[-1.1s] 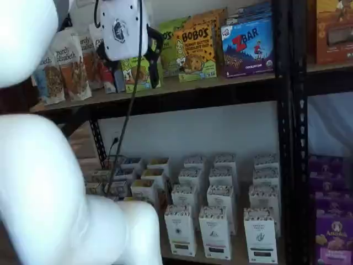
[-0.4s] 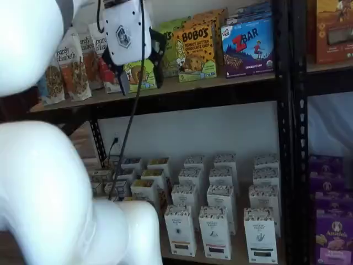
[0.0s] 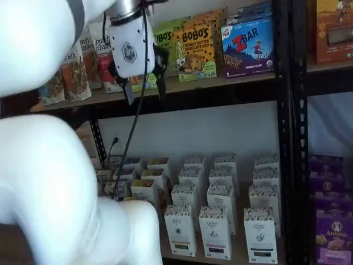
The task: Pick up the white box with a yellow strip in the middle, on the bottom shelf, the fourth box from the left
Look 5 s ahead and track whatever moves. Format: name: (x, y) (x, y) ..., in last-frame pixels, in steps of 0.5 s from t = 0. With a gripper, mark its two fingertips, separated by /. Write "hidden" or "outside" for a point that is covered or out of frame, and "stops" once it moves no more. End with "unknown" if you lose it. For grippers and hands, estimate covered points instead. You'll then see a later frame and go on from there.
gripper: (132, 97)/(161, 93) (133, 117)/(161, 113) (132, 136)/(158, 133) (130, 145)/(155, 144) (132, 154)/(155, 153) (134, 162)/(157, 160) (136, 168)/(159, 166) (139, 175)/(161, 173) (143, 182)/(164, 180) (146, 185)/(167, 183) (151, 187)/(171, 185)

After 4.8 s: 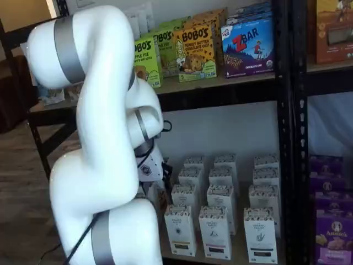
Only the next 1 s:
gripper: (149, 186)/(169, 185) (154, 190)/(174, 189) (158, 193)/(177, 191)

